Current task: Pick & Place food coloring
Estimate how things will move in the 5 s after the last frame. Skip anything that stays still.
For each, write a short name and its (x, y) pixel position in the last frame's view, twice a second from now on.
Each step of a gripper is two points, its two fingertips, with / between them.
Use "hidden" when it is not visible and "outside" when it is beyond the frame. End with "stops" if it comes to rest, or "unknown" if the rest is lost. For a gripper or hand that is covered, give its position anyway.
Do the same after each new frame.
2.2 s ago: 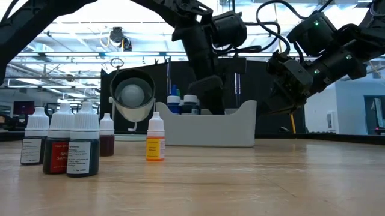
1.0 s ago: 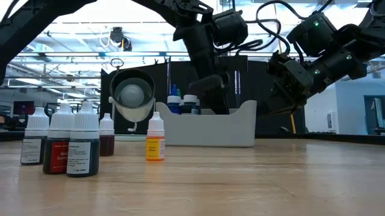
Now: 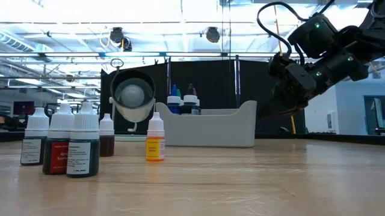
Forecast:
robot's left gripper: outside (133, 25)/(133, 24) (123, 55)/(123, 55) (116, 79)/(115, 79) (113, 84)/(112, 84) (118, 75)/(118, 75) stops
robot's right gripper: (255, 122)/(255, 122) (257, 119)/(257, 119) (261, 99)/(261, 99) (265, 89)/(265, 89) (254, 72)/(254, 72) (207, 69)/(206, 69) (193, 88)/(193, 88) (194, 111)/(196, 110) (199, 124)/(201, 121) (199, 125)/(200, 123) (196, 139)/(197, 138)

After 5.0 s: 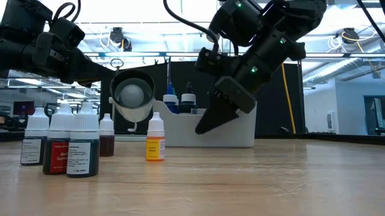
gray plastic bin: (205, 127) (202, 123) (200, 117) (201, 118) (204, 123) (209, 127) (209, 127) (209, 127) (206, 127) (201, 127) (200, 127)
blue-capped bottle: (170, 116) (166, 110) (164, 102) (167, 103) (169, 109) (174, 114) (174, 114) (174, 114) (172, 114) (168, 114) (167, 114)
black-capped bottle: (188, 116) (184, 111) (182, 104) (185, 104) (188, 109) (196, 113) (196, 113) (196, 113) (193, 113) (188, 113) (187, 113)
green-capped bottle: (173, 118) hidden hidden hidden (162, 111) (162, 116) stops
robot's right gripper: (196, 139)/(197, 138) (190, 131)/(191, 131) (187, 123)/(187, 123) (188, 123)/(189, 123) (192, 142)/(193, 142) (181, 130)/(184, 133) (217, 76)/(216, 82) (225, 87)/(225, 87) (228, 110)/(228, 110) (230, 113)/(230, 113) (236, 117)/(236, 117)

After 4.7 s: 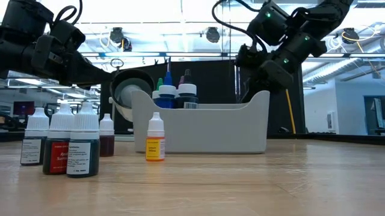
yellow food coloring bottle: (155, 139) (155, 139) (155, 139) (155, 139) (155, 139) (155, 139) (155, 139) (155, 139) (160, 138) (167, 138) (167, 137)
robot's left gripper: (117, 78)/(116, 78) (117, 78)/(116, 78) (117, 79)/(116, 78) (114, 88)/(114, 88) (114, 89)/(113, 89) stops
robot's right gripper: (235, 119)/(235, 119) (235, 93)/(235, 93) (208, 20)/(208, 20) (165, 34)/(161, 38) (167, 30)/(148, 40) (133, 91)/(119, 90) (152, 119)/(138, 113) (152, 129)/(138, 122) (154, 139)/(142, 132) (158, 142)/(151, 138) (156, 141)/(151, 137)

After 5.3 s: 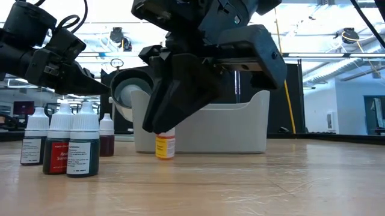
yellow food coloring bottle: (165, 137) (180, 107) (195, 77) (210, 47) (232, 76) (223, 91) (215, 106) hidden hidden hidden hidden
robot's right gripper: (152, 138)/(148, 136) (143, 90)/(140, 90) (169, 27)/(167, 28) (201, 48)/(200, 49) (223, 78)/(223, 78) (214, 80)/(214, 81) (208, 105)/(207, 104) (207, 114)/(206, 113) (206, 129)/(205, 128) (207, 130)/(207, 130) (205, 137)/(205, 137)

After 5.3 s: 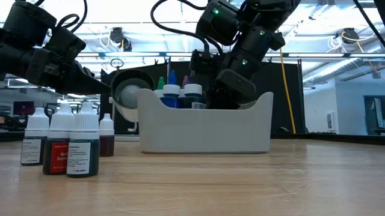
robot's right gripper: (205, 140)/(205, 139) (205, 127)/(204, 127) (208, 97)/(208, 96) (223, 74)/(223, 74) (230, 86)/(230, 86) (220, 78)/(220, 78) (229, 98)/(229, 98) (232, 103)/(232, 103) (234, 99)/(234, 99) (229, 89)/(229, 89) (226, 80)/(226, 80)

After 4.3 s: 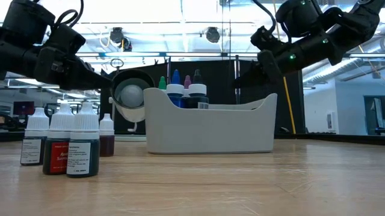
robot's right gripper: (230, 91)/(230, 91) (226, 79)/(226, 79) (226, 80)/(226, 80) (225, 85)/(225, 85) (225, 84)/(225, 84) (225, 84)/(225, 84) (225, 84)/(225, 84) (225, 84)/(225, 84) (226, 81)/(226, 81) (226, 88)/(226, 88) (229, 94)/(229, 94)

